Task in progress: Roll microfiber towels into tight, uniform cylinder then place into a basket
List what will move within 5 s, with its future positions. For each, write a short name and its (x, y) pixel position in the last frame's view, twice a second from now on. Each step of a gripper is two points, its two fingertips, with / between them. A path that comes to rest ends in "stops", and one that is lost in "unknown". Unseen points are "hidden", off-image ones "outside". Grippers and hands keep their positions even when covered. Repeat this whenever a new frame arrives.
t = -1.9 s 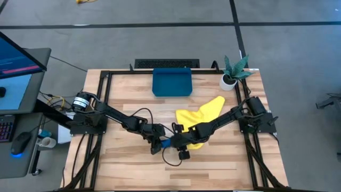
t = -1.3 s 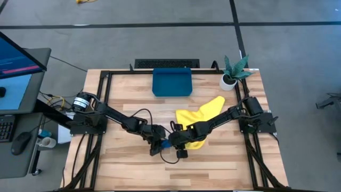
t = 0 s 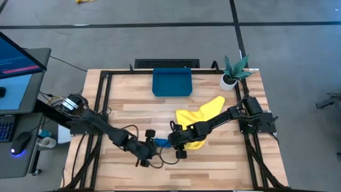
blue microfiber towel: (166, 143) (166, 143) (166, 142) (166, 142) (166, 141) (166, 140) (166, 139) (166, 138) (165, 135) (166, 122) (167, 103)
robot's left gripper: (161, 146)/(160, 152) (160, 140)/(160, 146) (156, 141)/(157, 147) (155, 142)/(156, 147) (155, 141)/(156, 143) (155, 139)/(155, 141) (155, 139)/(155, 141) (155, 139)/(155, 141) (156, 136)/(156, 138) (157, 124)/(157, 127) (160, 103)/(161, 105)
robot's right gripper: (172, 147)/(172, 143) (172, 147)/(172, 143) (172, 147)/(171, 143) (171, 146)/(171, 142) (171, 147)/(170, 141) (170, 142)/(169, 135) (169, 144)/(168, 137) (170, 142)/(169, 139) (169, 137)/(169, 136) (170, 123)/(170, 122) (171, 103)/(171, 102)

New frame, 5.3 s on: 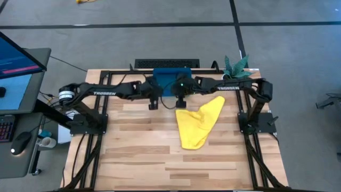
blue microfiber towel: (167, 92) (169, 78) (171, 73) (172, 79) (172, 86) (173, 89) (173, 91) stops
robot's left gripper: (161, 92)/(161, 94) (162, 76)/(163, 78) (165, 70)/(166, 72) (163, 82)/(164, 84) (165, 87)/(165, 89) (163, 88)/(164, 92) (164, 84)/(164, 90) (162, 78)/(162, 84) (161, 73)/(162, 79) (159, 75)/(160, 81) (164, 94)/(164, 100)
robot's right gripper: (172, 93)/(172, 91) (174, 80)/(174, 78) (176, 73)/(176, 71) (176, 83)/(176, 82) (178, 88)/(178, 87) (180, 91)/(179, 89) (179, 91)/(179, 89) (180, 93)/(180, 87) (180, 91)/(179, 84) (185, 91)/(184, 85) (193, 101)/(193, 97)

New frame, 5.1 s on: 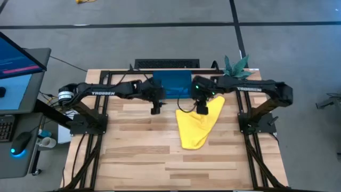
yellow microfiber towel: (198, 123) (198, 123) (198, 123) (198, 123) (198, 123) (198, 123) (198, 124) (196, 125) (190, 127) (184, 129) (181, 130)
robot's left gripper: (167, 97)/(167, 103) (173, 107)/(174, 113) (174, 108)/(176, 113) (178, 106)/(181, 110) (178, 108)/(180, 112) (178, 110)/(180, 114) (180, 112)/(181, 115) (176, 120)/(176, 120) (172, 121)/(172, 121) (166, 127)/(166, 127) (166, 130)/(166, 130)
robot's right gripper: (193, 104)/(193, 100) (194, 112)/(195, 107) (195, 109)/(197, 105) (197, 114)/(199, 109) (195, 114)/(197, 109) (195, 114)/(196, 109) (195, 114)/(196, 109) (195, 114)/(197, 110) (194, 115)/(196, 110) (189, 121)/(190, 116) (178, 120)/(178, 114)

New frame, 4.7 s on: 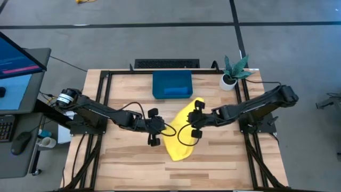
yellow microfiber towel: (182, 130) (181, 131) (180, 132) (180, 133) (176, 137) (171, 139) (166, 137) (162, 134) (159, 133) stops
robot's left gripper: (166, 128)/(166, 128) (166, 130)/(166, 130) (166, 131)/(166, 131) (165, 134)/(165, 134) (163, 138)/(163, 138) (159, 136)/(159, 136) (157, 128)/(157, 128) (154, 123)/(154, 123) (152, 122)/(152, 122) (149, 121)/(149, 121) (146, 120)/(146, 120)
robot's right gripper: (187, 121)/(187, 116) (175, 122)/(175, 114) (170, 126)/(169, 120) (171, 126)/(170, 121) (176, 124)/(174, 120) (177, 123)/(176, 119) (179, 124)/(179, 120) (185, 126)/(184, 122) (189, 128)/(189, 124) (192, 129)/(192, 125) (192, 127)/(192, 125)

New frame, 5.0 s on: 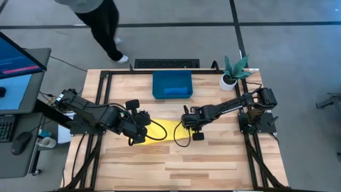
yellow microfiber towel: (160, 132) (161, 131) (164, 130) (169, 132) (171, 142) (173, 151) (176, 159) (175, 155) (174, 146) stops
robot's left gripper: (146, 120)/(146, 120) (145, 120)/(145, 120) (140, 118)/(140, 118) (136, 125)/(136, 125) (135, 130)/(135, 130) (134, 145)/(134, 145) (136, 156)/(136, 156) (142, 136)/(142, 136) (145, 122)/(145, 122) (147, 117)/(147, 117) (148, 121)/(148, 121)
robot's right gripper: (192, 127)/(192, 125) (195, 127)/(195, 127) (199, 128)/(199, 128) (208, 126)/(208, 126) (213, 134)/(213, 134) (216, 150)/(216, 150) (217, 150)/(217, 150) (213, 145)/(213, 145) (208, 135)/(208, 135) (209, 126)/(209, 126) (205, 129)/(205, 129)

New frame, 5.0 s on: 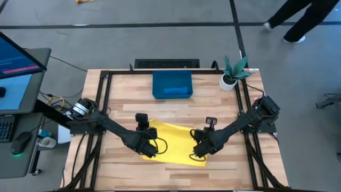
yellow microfiber towel: (174, 145) (174, 148) (174, 151) (174, 152) (174, 152) (174, 153) (174, 153) (174, 153) (174, 151) (174, 147) (174, 142)
robot's left gripper: (148, 122)/(148, 122) (145, 136)/(145, 136) (143, 150)/(143, 150) (143, 155)/(143, 155) (143, 156)/(142, 156) (142, 155)/(142, 160) (139, 158)/(138, 163) (146, 149)/(145, 154) (152, 148)/(151, 152) (149, 143)/(149, 148) (150, 133)/(149, 137)
robot's right gripper: (205, 130)/(205, 130) (204, 148)/(204, 148) (204, 155)/(204, 155) (203, 160)/(203, 159) (203, 162)/(203, 162) (202, 165)/(202, 161) (209, 165)/(208, 159) (201, 150)/(201, 145) (198, 150)/(198, 146) (199, 143)/(199, 140) (197, 133)/(198, 129)

